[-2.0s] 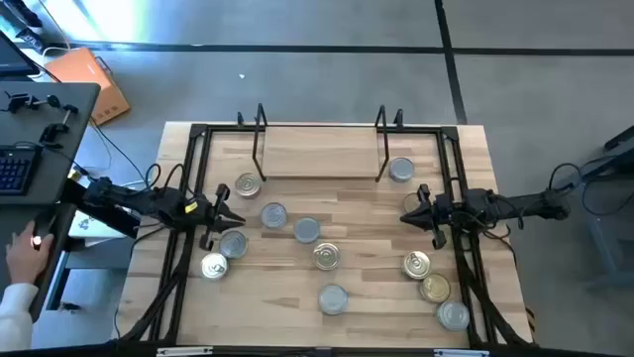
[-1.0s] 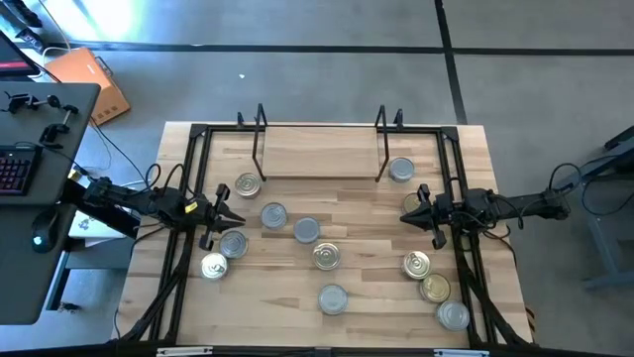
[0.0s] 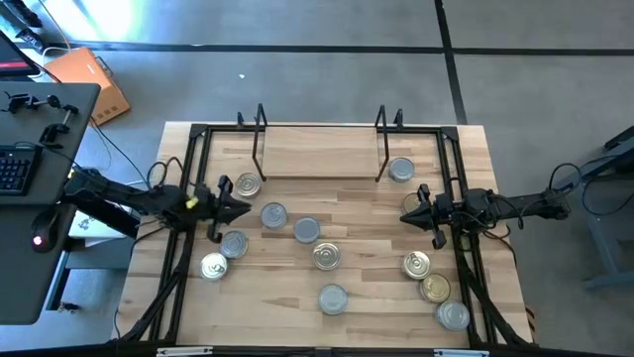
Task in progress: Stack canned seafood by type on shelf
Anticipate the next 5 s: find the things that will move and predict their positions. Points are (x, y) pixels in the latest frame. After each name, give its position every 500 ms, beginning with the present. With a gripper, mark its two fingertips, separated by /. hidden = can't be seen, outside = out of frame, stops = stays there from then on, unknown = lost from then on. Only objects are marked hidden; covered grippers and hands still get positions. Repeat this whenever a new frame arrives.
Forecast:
grey flat can: (273, 215) (273, 215) (273, 215) (273, 215) (273, 215) (273, 215) (277, 213) (283, 209) (289, 209) (290, 210) (284, 214)
robot's left gripper: (252, 206)/(252, 208) (266, 209)/(266, 212) (274, 183)/(276, 198) (278, 197)/(279, 222) (268, 205)/(271, 228) (264, 204)/(268, 226) (266, 205)/(271, 226) (275, 203)/(281, 224) (279, 203)/(284, 224) (287, 199)/(290, 221) (282, 210)/(283, 229)

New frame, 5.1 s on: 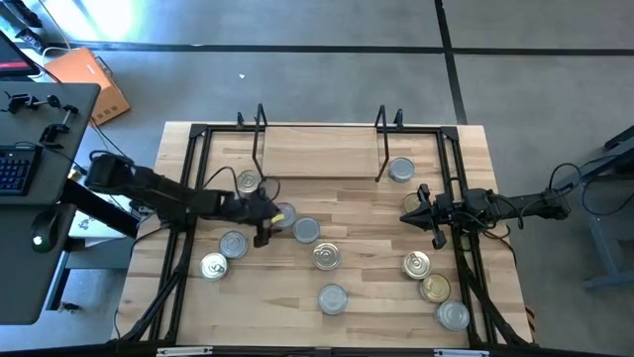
grey flat can: (283, 215) (263, 225) (262, 226) (268, 227) (274, 228) (281, 228) (291, 226) (293, 224) (299, 225) (304, 225) (310, 226)
grey flat can: (307, 230) (307, 230) (307, 230) (307, 230) (307, 230) (309, 230) (318, 230) (319, 230) (325, 230) (330, 231) (336, 231)
robot's left gripper: (277, 213)/(278, 232) (257, 214)/(260, 234) (254, 215)/(255, 235) (248, 220)/(249, 240) (262, 219)/(264, 240) (276, 217)/(278, 240) (284, 216)/(287, 238) (286, 213)/(290, 235) (293, 215)/(295, 237) (301, 217)/(303, 240) (303, 216)/(304, 238)

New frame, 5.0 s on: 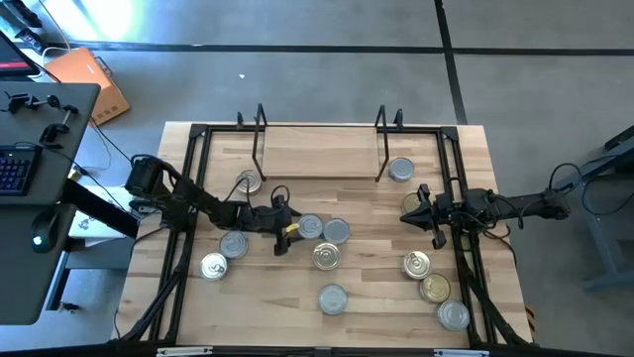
grey flat can: (310, 226) (313, 227) (321, 227) (324, 227) (325, 226) (326, 226) (326, 226) (326, 226) (326, 226) (321, 226) (312, 226)
grey flat can: (336, 231) (338, 231) (348, 233) stops
robot's left gripper: (303, 216)/(304, 238) (306, 216)/(307, 239) (315, 217)/(316, 239) (316, 216)/(318, 238) (310, 218)/(312, 239) (307, 213)/(310, 235) (313, 211)/(315, 233) (303, 212)/(306, 233) (295, 211)/(297, 233) (296, 219)/(297, 241) (300, 219)/(301, 241)
robot's right gripper: (400, 219)/(400, 219) (400, 219)/(400, 219) (400, 219)/(400, 219) (400, 219)/(400, 219) (400, 219)/(400, 219) (400, 217)/(400, 217) (411, 191)/(411, 191) (363, 204)/(363, 204) (325, 219)/(325, 219) (320, 223)/(320, 223) (307, 223)/(307, 223)

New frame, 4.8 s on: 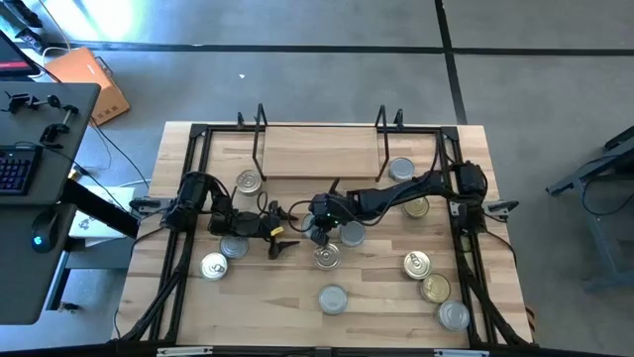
grey flat can: (314, 226) (309, 227) (310, 226) (308, 226) (309, 227) (310, 231) (301, 227) (294, 222) (293, 218) (298, 215) (302, 213)
robot's left gripper: (299, 221)/(300, 242) (304, 219)/(305, 240) (305, 219)/(307, 240) (302, 218)/(304, 240) (305, 218)/(306, 240) (308, 221)/(308, 244) (296, 219)/(298, 241) (283, 209)/(288, 231) (282, 210)/(288, 232) (294, 217)/(298, 240) (291, 220)/(292, 245)
robot's right gripper: (312, 223)/(312, 223) (305, 223)/(305, 223) (300, 221)/(300, 221) (327, 218)/(327, 218) (317, 220)/(317, 220) (312, 219)/(312, 219) (319, 213)/(319, 213) (334, 217)/(334, 217) (319, 222)/(320, 220) (303, 228)/(311, 214) (313, 234)/(321, 219)

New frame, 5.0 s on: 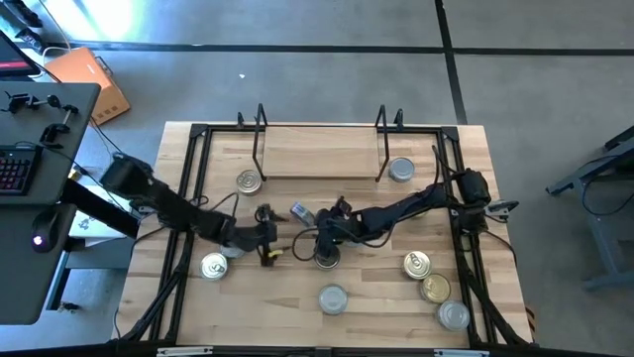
grey flat can: (302, 213) (301, 212) (300, 211) hidden hidden hidden hidden hidden hidden (289, 146) (287, 147)
silver pull-tab can: (326, 256) (330, 267) (332, 274) stops
robot's left gripper: (291, 220)/(292, 245) (305, 197)/(300, 220) (305, 204)/(302, 214) (299, 175)/(298, 182) (297, 143)/(297, 149) (295, 141)/(295, 149) (297, 147)/(296, 156) (298, 148)/(298, 158) (297, 139)/(298, 151) (289, 142)/(290, 145) (290, 136)/(290, 136)
robot's right gripper: (313, 234)/(321, 219) (317, 242)/(323, 227) (320, 247)/(326, 231) (322, 224)/(332, 209) stops

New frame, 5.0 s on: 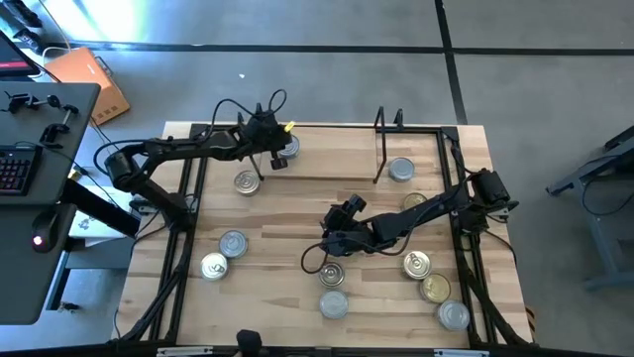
silver pull-tab can: (332, 274) (332, 274) (332, 274) (332, 274) (331, 273) (331, 273) (331, 273) (327, 265) (320, 257) (312, 251) (304, 244)
robot's left gripper: (290, 136)/(290, 136) (294, 152)/(294, 152) (294, 149)/(294, 149) (291, 145)/(291, 145) (293, 152)/(293, 152) (299, 220)/(299, 220) (285, 245)/(285, 245) (266, 236)/(266, 236) (270, 238)/(270, 238) (269, 247)/(269, 247) (274, 248)/(274, 248)
robot's right gripper: (321, 222)/(331, 207) (320, 222)/(331, 206) (320, 222)/(331, 206) (320, 222)/(330, 207) (319, 226)/(329, 210) (336, 273)/(338, 253) (332, 271)/(337, 254) (319, 255)/(326, 238) (296, 236)/(304, 220) (293, 233)/(298, 215) (320, 261)/(321, 242)

